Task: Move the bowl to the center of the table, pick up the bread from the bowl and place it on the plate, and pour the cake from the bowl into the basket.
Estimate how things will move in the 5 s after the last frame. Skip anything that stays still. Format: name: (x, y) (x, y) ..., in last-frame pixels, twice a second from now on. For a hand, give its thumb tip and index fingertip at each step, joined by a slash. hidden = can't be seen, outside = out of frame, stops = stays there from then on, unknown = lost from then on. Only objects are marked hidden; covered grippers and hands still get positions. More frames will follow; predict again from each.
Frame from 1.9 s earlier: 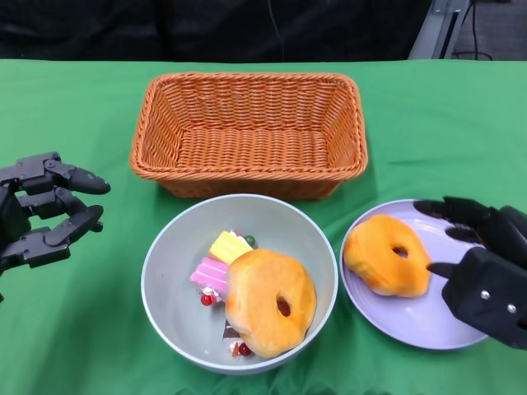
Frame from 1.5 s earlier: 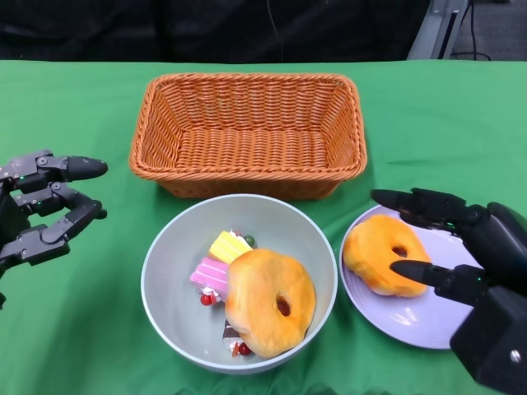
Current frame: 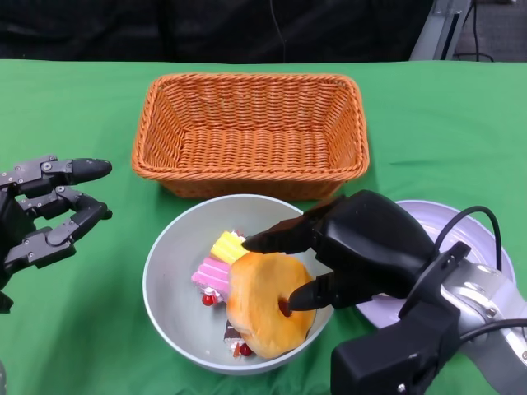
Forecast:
pale orange ring-shaped bread: (270, 302) (270, 302) (270, 302) (270, 303) (270, 305) (265, 307) (254, 312) (255, 306) (255, 299) (254, 285) (259, 269)
left robot hand: (105, 207)/(110, 168) (104, 208)/(109, 169) (103, 209)/(108, 171) (102, 210)/(107, 171) (101, 211)/(106, 173) (100, 211)/(104, 173) (99, 213)/(104, 176) stops
right robot hand: (289, 304)/(244, 244) (283, 303)/(235, 246) (276, 303)/(226, 248) (276, 301)/(224, 247) (280, 310)/(225, 257) (274, 314)/(219, 261) (259, 314)/(210, 263) (258, 309)/(212, 259) (257, 305)/(215, 256) (256, 293)/(216, 244) (262, 277)/(225, 225)

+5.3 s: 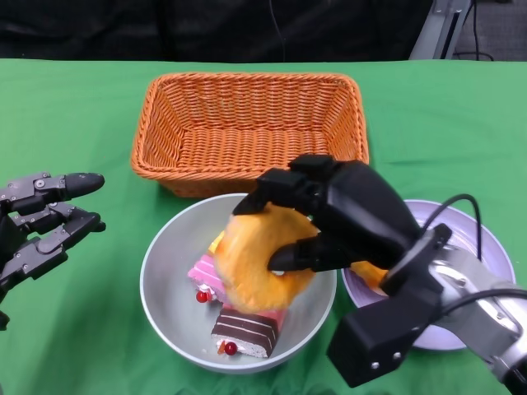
pale orange ring-shaped bread: (267, 258) (326, 256) (386, 253) (435, 254) (444, 263) (454, 273) stops
left robot hand: (99, 216)/(103, 179) (99, 215)/(103, 178) (99, 213)/(104, 176) (99, 212)/(103, 175) (98, 211)/(101, 173) (96, 210)/(99, 172) (95, 210)/(98, 171) (95, 210)/(99, 172) (95, 211)/(100, 173) (100, 212)/(105, 175) (111, 217)/(118, 180)
right robot hand: (269, 264)/(235, 212) (328, 263)/(298, 206) (386, 261)/(362, 199) (435, 262)/(416, 196) (444, 271)/(429, 207) (454, 280)/(442, 218) (459, 280)/(448, 218) (457, 272)/(443, 206) (447, 257)/(437, 185) (427, 227)/(425, 165) (406, 217)/(401, 182)

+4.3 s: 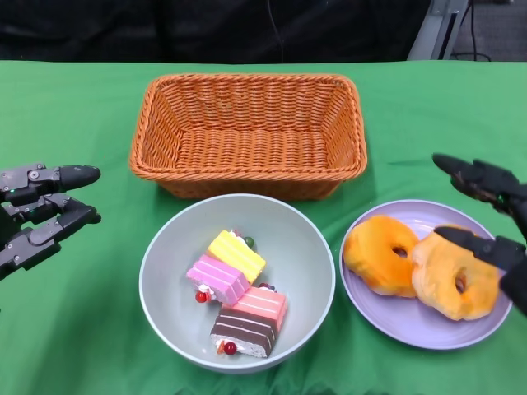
light gray bowl: (237, 283) (237, 283) (237, 283) (237, 283) (237, 283) (237, 283) (237, 283) (235, 283) (231, 282) (241, 271) (250, 273)
yellow cake slice: (237, 254) (237, 254) (237, 254) (237, 254) (237, 254) (237, 254) (237, 254) (237, 255) (236, 255) (236, 243) (244, 242)
magenta cake slice: (217, 279) (217, 279) (217, 279) (217, 279) (217, 279) (217, 279) (217, 279) (217, 279) (217, 279) (224, 273) (231, 272)
salmon pink cake slice: (257, 305) (257, 305) (257, 305) (257, 305) (257, 305) (257, 305) (257, 305) (256, 306) (255, 307) (269, 283) (277, 286)
chocolate cake slice: (244, 332) (244, 332) (244, 332) (244, 332) (244, 332) (244, 332) (244, 332) (242, 332) (238, 332) (264, 315) (269, 318)
left robot hand: (95, 211)/(100, 173) (107, 215)/(113, 178) (118, 220)/(126, 184) (125, 265)/(149, 214) (121, 320)/(166, 265) (131, 353)/(184, 309) (150, 354)/(202, 320) (157, 349)/(208, 318) (156, 347)/(206, 318) (195, 352)/(232, 328) (196, 354)/(226, 346)
right robot hand: (436, 230)/(434, 158) (414, 221)/(411, 175) (393, 212)/(387, 192) (390, 201)/(383, 192) (401, 192)/(394, 183) (403, 188)/(396, 179) (395, 186)/(388, 176) (391, 186)/(383, 176) stops

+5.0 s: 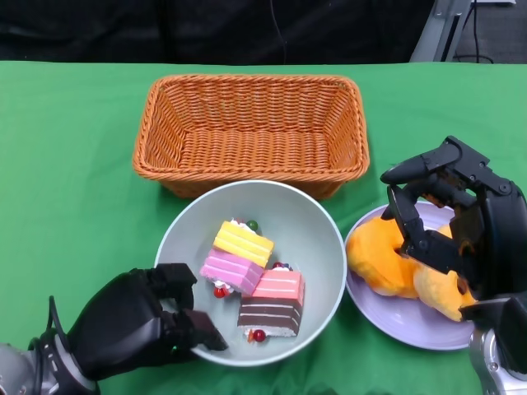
light gray bowl: (250, 273) (240, 253) (229, 233) (231, 199) (251, 145) (272, 94) (288, 81) (296, 63) (296, 59) (294, 50) (281, 43)
yellow cake slice: (244, 242) (234, 226) (223, 210) (225, 182) (245, 135) (262, 96) (276, 92) hidden hidden hidden (228, 151)
magenta cake slice: (231, 272) (221, 256) (210, 240) (213, 212) (236, 163) (258, 116) (273, 109) hidden hidden hidden (212, 140)
salmon pink cake slice: (277, 286) (268, 270) (259, 254) (263, 223) (286, 168) (301, 120) hidden hidden hidden hidden hidden
chocolate cake slice: (269, 318) (260, 302) (250, 285) (255, 253) (276, 207) hidden hidden hidden hidden hidden hidden
left robot hand: (196, 354)/(226, 346) (186, 336)/(210, 326) (176, 318)/(195, 306) (182, 287)/(196, 271) (212, 235)/(222, 209) (239, 178)/(244, 137) (262, 160)/(264, 113) (287, 134)/(274, 77) (290, 110)/(267, 56) (290, 79)/(257, 33) (277, 46)/(238, 23)
right robot hand: (390, 188)/(382, 178) (387, 190)/(380, 180) (385, 192)/(378, 182) (376, 200)/(369, 190) (354, 220)/(346, 211) (326, 250)/(319, 241) (314, 265)/(309, 256) (303, 281)/(298, 273) (301, 283)/(296, 275) stops

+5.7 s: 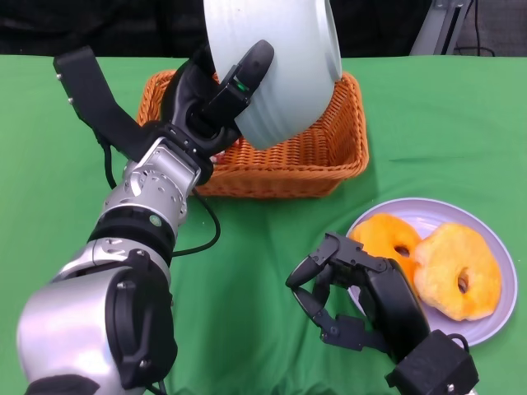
light gray bowl: (273, 53) (272, 35) (256, 31) (261, 32) (249, 14) (237, 7) (227, 37) (213, 68) (193, 100) (179, 144) (176, 192)
left robot hand: (268, 44)/(226, 35) (249, 6)/(216, 25) (224, 0)/(202, 29) (229, 0)/(206, 29) (234, 0)/(189, 8) (240, 63)/(198, 10) (218, 113)/(204, 65) (195, 159)/(202, 123) (171, 199)/(189, 185) (161, 247)/(177, 243) (155, 288)/(172, 284)
right robot hand: (293, 290)/(287, 283) (291, 291)/(285, 284) (289, 292)/(283, 286) (289, 292)/(283, 286) (288, 292)/(282, 286) (293, 286)/(288, 280) (299, 278)/(294, 271) (305, 271)/(300, 263) (310, 264)/(306, 258) (313, 261)/(309, 254) (315, 255)/(311, 247)

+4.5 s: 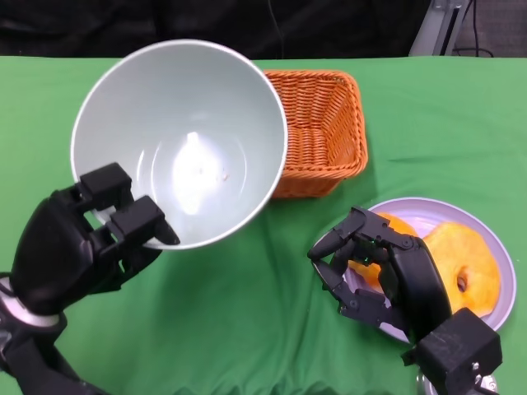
light gray bowl: (179, 144) (176, 192) (169, 215) (178, 229) (192, 244) (203, 259) (198, 271) (205, 263) stops
left robot hand: (161, 247)/(177, 243) (155, 288)/(172, 284) (147, 308)/(165, 301) (151, 317)/(167, 309) (162, 331)/(178, 323) (172, 347)/(190, 339) (178, 378)/(214, 355) (177, 393)/(227, 300) (178, 340)/(220, 240) (229, 273)/(242, 246) (244, 281)/(257, 311)
right robot hand: (313, 261)/(309, 254) (315, 255)/(311, 247) (317, 250)/(312, 243) (317, 243)/(312, 236) (315, 239)/(311, 232) (314, 238)/(309, 231) (312, 238)/(307, 231) (313, 243)/(308, 235) (314, 246)/(309, 239) (317, 261)/(312, 254) (303, 297)/(298, 290)

